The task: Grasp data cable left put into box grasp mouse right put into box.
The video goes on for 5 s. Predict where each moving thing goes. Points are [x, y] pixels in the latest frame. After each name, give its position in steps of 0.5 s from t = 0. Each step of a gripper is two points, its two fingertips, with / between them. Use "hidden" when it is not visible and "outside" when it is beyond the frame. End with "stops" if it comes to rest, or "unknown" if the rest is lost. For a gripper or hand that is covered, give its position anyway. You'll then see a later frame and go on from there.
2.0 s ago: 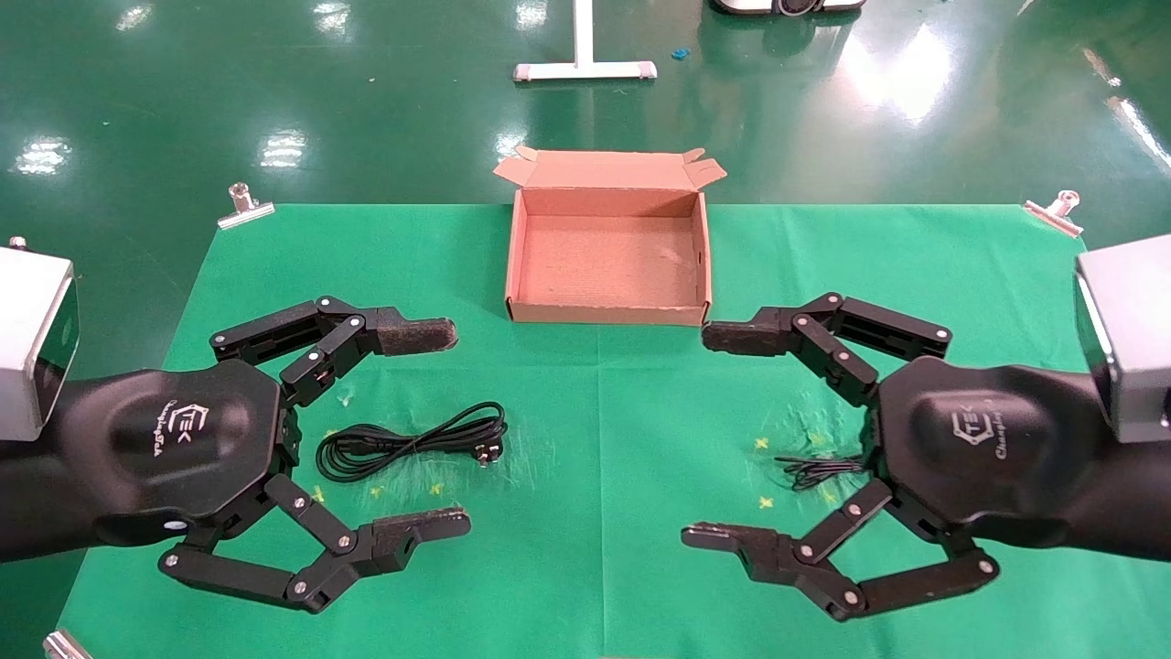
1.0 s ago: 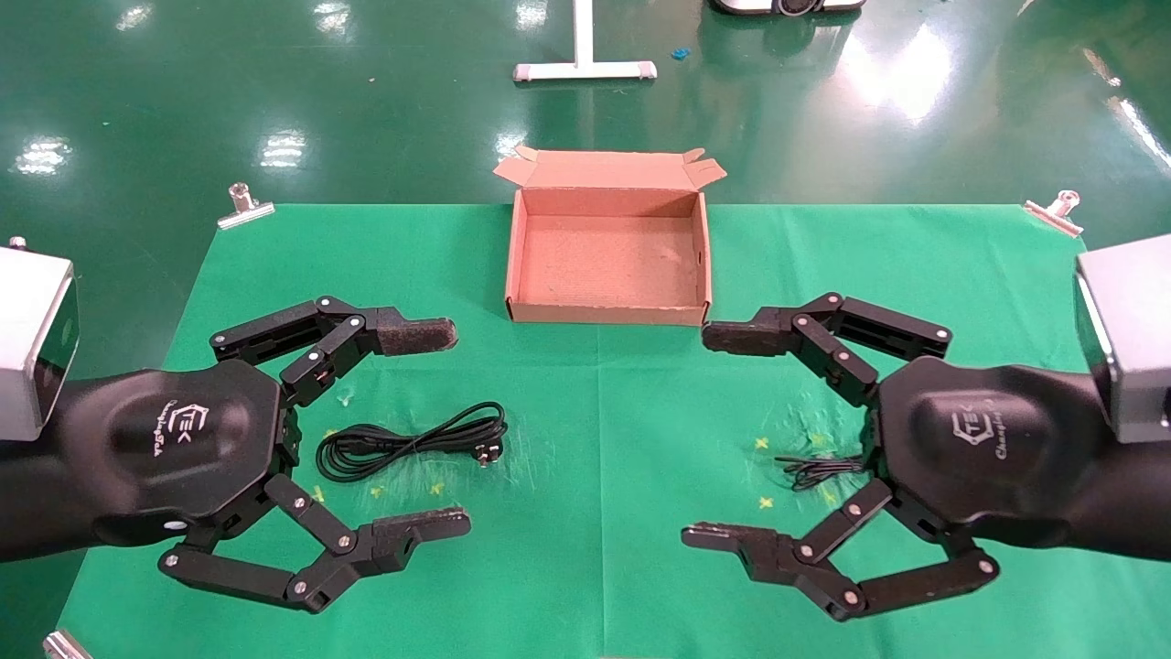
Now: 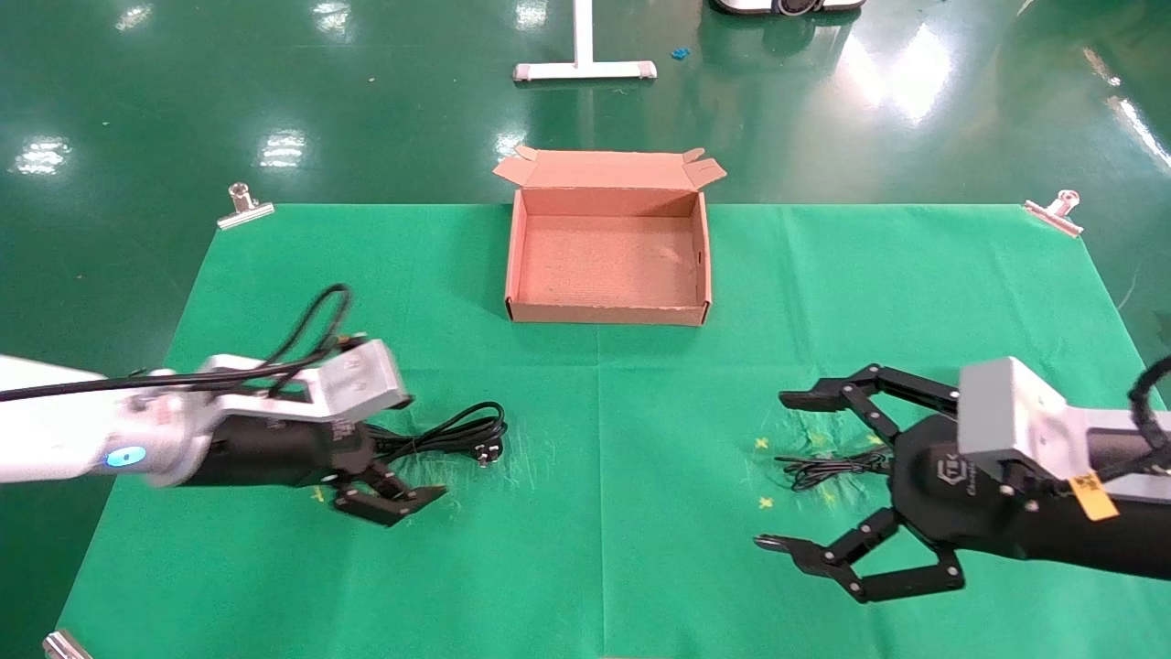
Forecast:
black coiled power cable: [412, 443] [412, 443] [412, 443] [412, 443] [412, 443] [412, 443] [412, 440] [413, 430] [412, 427] [456, 338] [516, 294]
black wired mouse: [986, 414] [986, 414] [986, 414] [986, 414] [986, 414] [986, 414] [986, 414] [986, 414] [986, 414] [988, 405] [969, 373]
robot's left gripper: [427, 489]/[409, 416] [436, 465]/[419, 397] [438, 460]/[419, 393] [438, 460]/[420, 393] [438, 460]/[420, 393] [438, 459]/[420, 394] [440, 452]/[426, 401] [440, 438]/[434, 415] [439, 431]/[436, 419] [480, 347]/[477, 336] [596, 248]/[595, 237]
robot's right gripper: [783, 528]/[800, 421] [804, 525]/[823, 420] [806, 516]/[826, 420] [820, 490]/[839, 414] [812, 479]/[833, 410] [813, 476]/[835, 410] [810, 470]/[828, 416] [809, 456]/[819, 428] [812, 443]/[815, 435] [843, 358]/[845, 352] [916, 284]/[918, 278]

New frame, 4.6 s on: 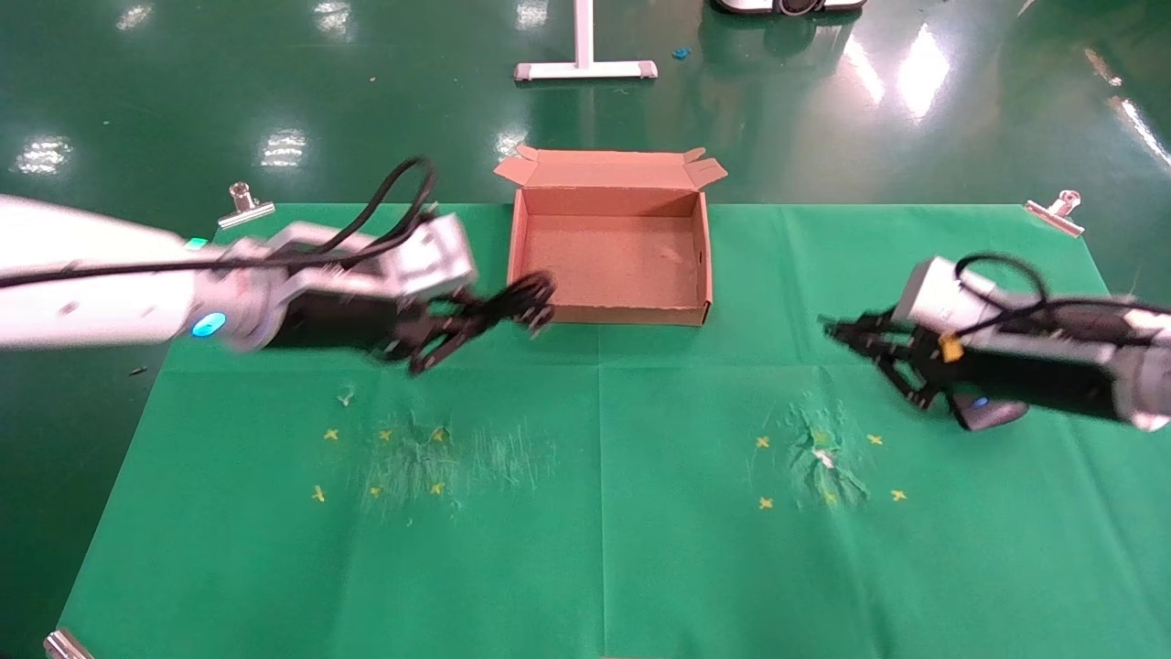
black coiled power cable: [465, 320] [529, 287] [593, 254] [618, 273] stops
black wired mouse: [988, 403] [964, 366] [940, 330] [771, 253] [625, 261] [576, 283] stops
robot's left gripper: [501, 314]/[498, 302] [611, 248]/[610, 237] [624, 256]/[622, 243] [496, 202]/[487, 171] [383, 193]/[353, 129] [362, 193]/[324, 116] [365, 195]/[326, 117] [366, 195]/[327, 117] [367, 197]/[327, 119] [389, 265]/[351, 194] [438, 353]/[404, 284]
robot's right gripper: [854, 334]/[857, 329] [930, 281]/[933, 275] [931, 210]/[935, 204] [743, 97]/[746, 90] [576, 174]/[577, 168] [582, 229]/[583, 223] [584, 235]/[588, 217] [593, 277]/[608, 230] [613, 326]/[642, 250] [646, 382]/[676, 283] [697, 475]/[715, 341]

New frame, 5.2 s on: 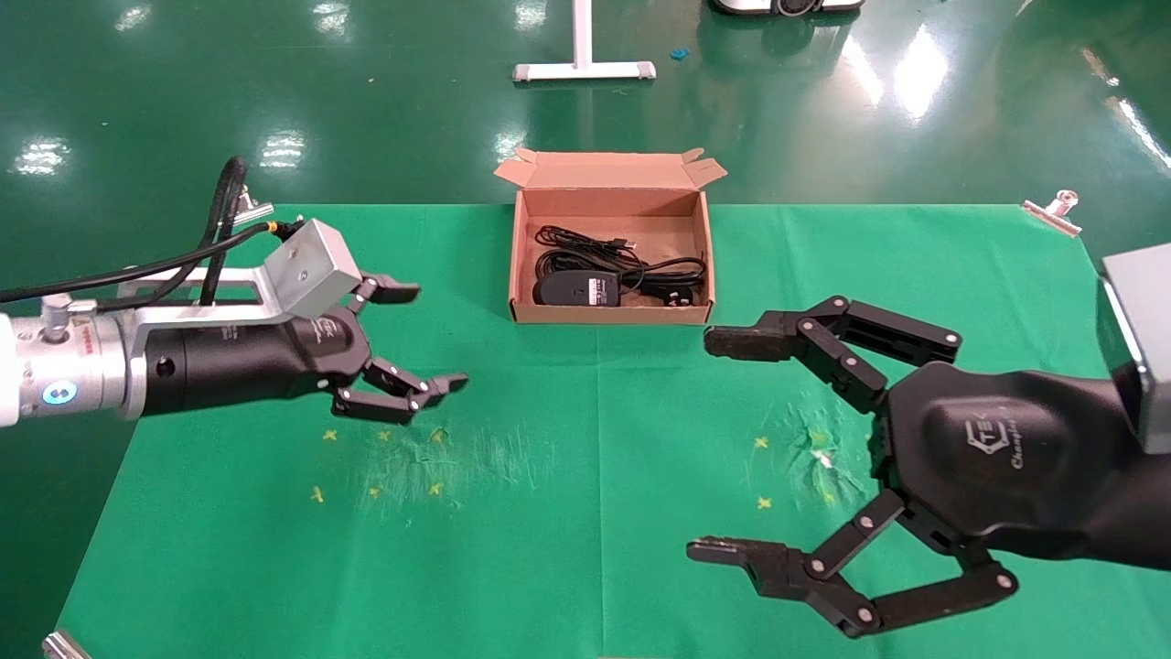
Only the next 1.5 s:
robot's left gripper: [456, 381]/[424, 309] [486, 440]/[461, 347] [455, 504]/[445, 360] [440, 518]/[433, 362]

